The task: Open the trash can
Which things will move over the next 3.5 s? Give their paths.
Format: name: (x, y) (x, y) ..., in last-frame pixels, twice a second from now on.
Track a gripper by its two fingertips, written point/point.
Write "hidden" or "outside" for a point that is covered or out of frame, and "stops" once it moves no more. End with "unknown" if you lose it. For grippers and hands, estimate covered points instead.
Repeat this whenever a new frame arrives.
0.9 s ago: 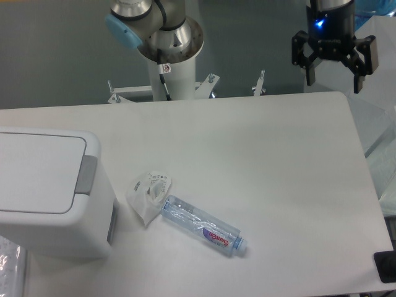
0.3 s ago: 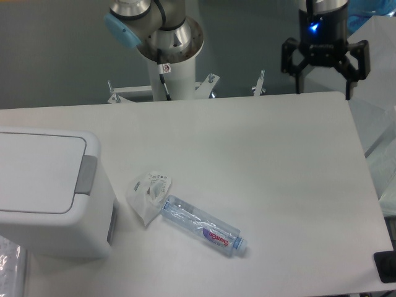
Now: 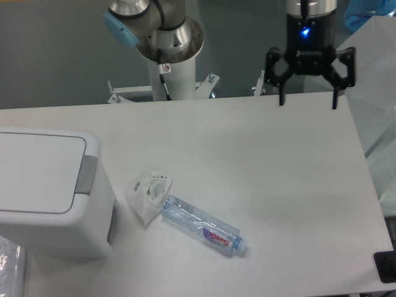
gripper: (335, 106)/(286, 103) (292, 125)/(242, 125) (212, 161)/(163, 161) (168, 169)/(119, 169) (143, 175)/(93, 173) (136, 178)/(88, 175) (137, 181)/(89, 179) (137, 184)/(90, 182)

